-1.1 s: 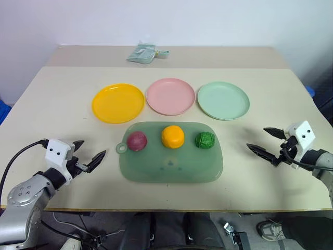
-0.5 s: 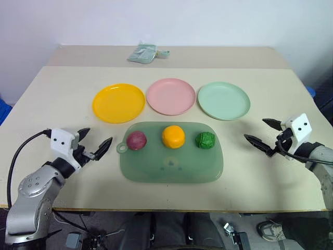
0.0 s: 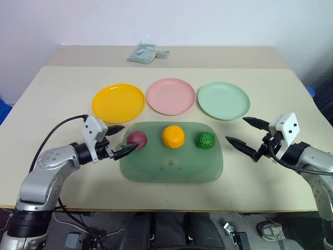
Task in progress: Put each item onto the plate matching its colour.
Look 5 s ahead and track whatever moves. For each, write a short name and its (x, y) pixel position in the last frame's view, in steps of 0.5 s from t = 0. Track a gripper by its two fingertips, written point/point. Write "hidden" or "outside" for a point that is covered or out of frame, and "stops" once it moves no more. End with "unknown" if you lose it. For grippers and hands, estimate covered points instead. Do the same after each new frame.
purple round fruit: (137, 141) (136, 140) (148, 125) (162, 113) (174, 103) (174, 104) (177, 102) (181, 105) (175, 106) stops
orange: (173, 136) (173, 136) (174, 136) (175, 136) (176, 136) (175, 132) (158, 114) (118, 103) (115, 105) stops
green toy cabbage: (205, 140) (205, 140) (206, 140) (207, 140) (208, 141) (208, 141) (208, 141) (211, 141) (208, 140) (213, 124) (222, 103)
left gripper: (125, 127)/(139, 144) (135, 130)/(146, 143) (138, 117)/(151, 129) (143, 106)/(156, 118) (152, 102)/(165, 116) (172, 121)/(180, 141) (153, 107)/(164, 120) (116, 102)/(131, 109) (129, 120)/(142, 136) (144, 132)/(156, 154) (130, 128)/(146, 146)
right gripper: (242, 118)/(225, 137) (220, 123)/(206, 145) (218, 120)/(203, 142) (216, 118)/(200, 139) (214, 117)/(198, 137) (212, 121)/(197, 141) (213, 120)/(197, 140) (207, 119)/(193, 139) (210, 128)/(198, 144) (217, 118)/(208, 129) (235, 101)/(221, 110)

